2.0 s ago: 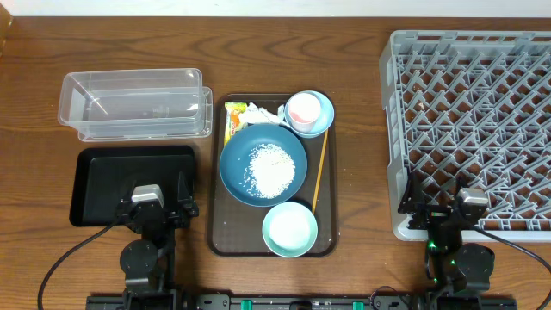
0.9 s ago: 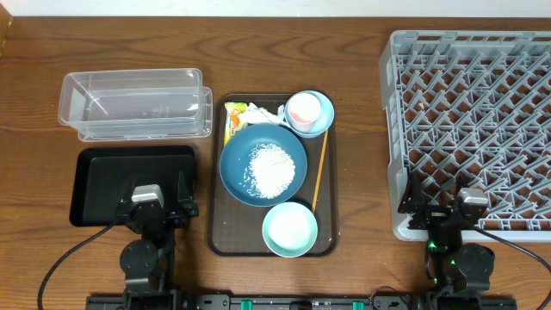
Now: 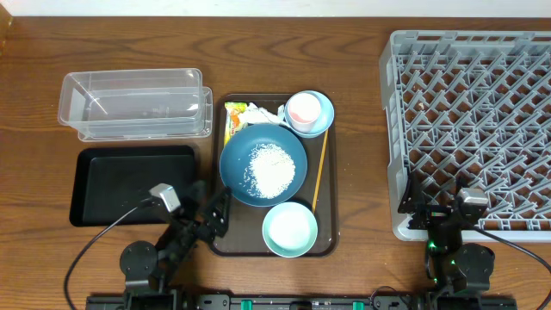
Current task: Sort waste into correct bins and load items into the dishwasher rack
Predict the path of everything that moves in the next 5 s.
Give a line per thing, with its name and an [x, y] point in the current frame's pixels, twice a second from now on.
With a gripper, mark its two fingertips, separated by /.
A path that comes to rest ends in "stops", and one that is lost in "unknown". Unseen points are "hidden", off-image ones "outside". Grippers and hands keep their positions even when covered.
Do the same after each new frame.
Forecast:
robot's left gripper: [208, 184]/[232, 192] [229, 188]/[246, 207] [202, 165]/[234, 159] [246, 173]/[289, 186] [283, 172]/[319, 184] [294, 180]/[321, 191] [299, 180]/[318, 188] [299, 176]/[312, 181] [301, 174]/[311, 179] [301, 177]/[309, 180] [301, 180]/[302, 180]

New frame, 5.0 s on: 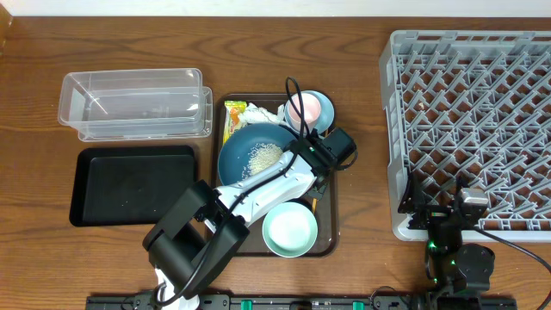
large dark blue plate: [261, 164] [257, 155] [224, 146] [186, 150] [167, 152] [161, 160] [159, 154] [135, 159] [123, 162] [128, 165] [139, 164]
pile of white rice: [269, 170] [265, 160] [227, 158] [189, 169] [165, 173] [152, 195] [152, 195] [155, 191] stops
robot's left gripper: [301, 180]/[302, 180] [301, 169]/[302, 170] [267, 155]/[268, 155] [224, 138]/[225, 137] [188, 132]/[189, 132] [159, 142]/[160, 142] [151, 136]/[151, 136] [115, 143]/[115, 142] [108, 145]/[107, 145] [110, 146]/[109, 146] [140, 141]/[140, 140]

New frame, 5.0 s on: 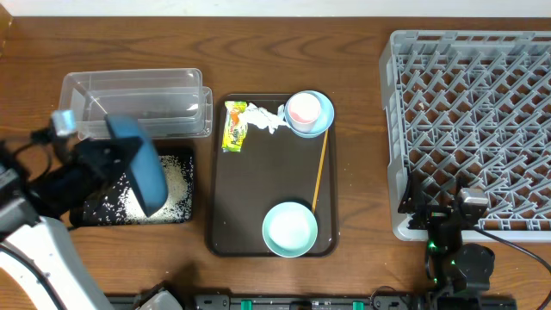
large dark blue plate: [139, 164] [208, 159] [246, 160] [251, 167] [249, 162] stops
robot's left gripper: [140, 141]/[140, 140] [243, 150]/[244, 150] [292, 158]/[293, 158] [297, 170]/[300, 170] [296, 179]/[300, 179] [206, 158]/[234, 150] [81, 207]/[111, 169] [76, 204]/[106, 162] stops
robot's right gripper: [411, 173]/[455, 177] [411, 173]/[455, 177] [411, 173]/[455, 177] [411, 173]/[455, 177] [411, 173]/[455, 177] [411, 173]/[455, 177] [411, 173]/[455, 177] [379, 187]/[398, 182] [376, 196]/[383, 184] [309, 173]/[347, 158] [233, 182]/[269, 157]

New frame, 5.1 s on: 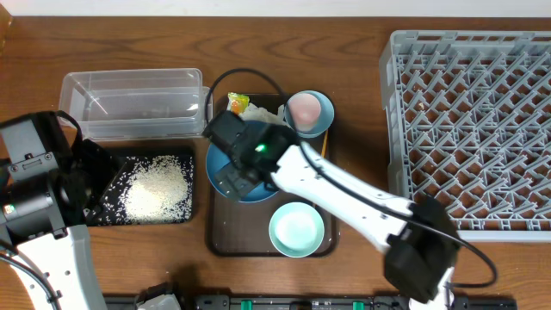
large dark blue plate: [250, 161] [250, 161] [250, 161] [250, 161] [255, 163] [260, 123] [406, 65] [458, 60] [477, 74] [492, 89] [495, 115]
robot's right gripper: [230, 185]/[264, 160] [213, 203]/[234, 181] [223, 198]/[231, 190] [223, 203]/[231, 195] [227, 193]/[227, 193] [228, 149]/[228, 149] [386, 60]/[386, 60] [472, 47]/[472, 47] [486, 61]/[486, 61] [510, 75]/[510, 81] outside

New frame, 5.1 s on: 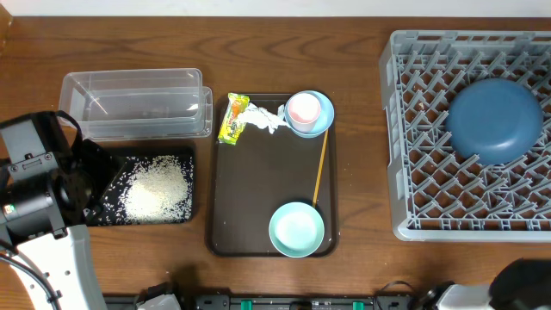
robot's right gripper: outside [543, 66]/outside [511, 94]/[511, 94] [532, 102]/[532, 102] [519, 96]/[521, 97] [525, 112]/[528, 115] [539, 97]/outside [397, 73]/[435, 86] [274, 201]/[313, 188] [262, 238]/[287, 226] [266, 237]/[281, 232]

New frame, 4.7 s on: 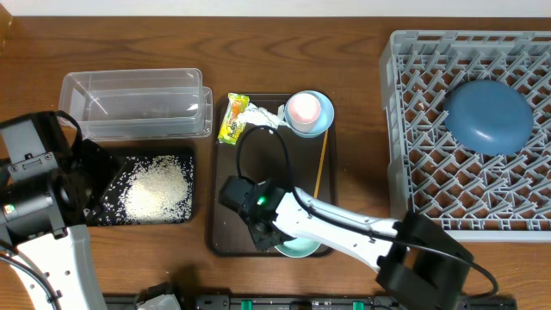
mint green bowl: [296, 229] [296, 229] [296, 229] [295, 220] [336, 173] [451, 99] [543, 67] [546, 66] [549, 84] [549, 78] [548, 72]
robot's right gripper: [269, 238]/[285, 231] [263, 242]/[275, 237] [264, 240]/[273, 236] [271, 238]/[271, 238] [288, 170]/[288, 170] [449, 86]/[449, 86] [547, 56]/[547, 56] outside outside outside outside

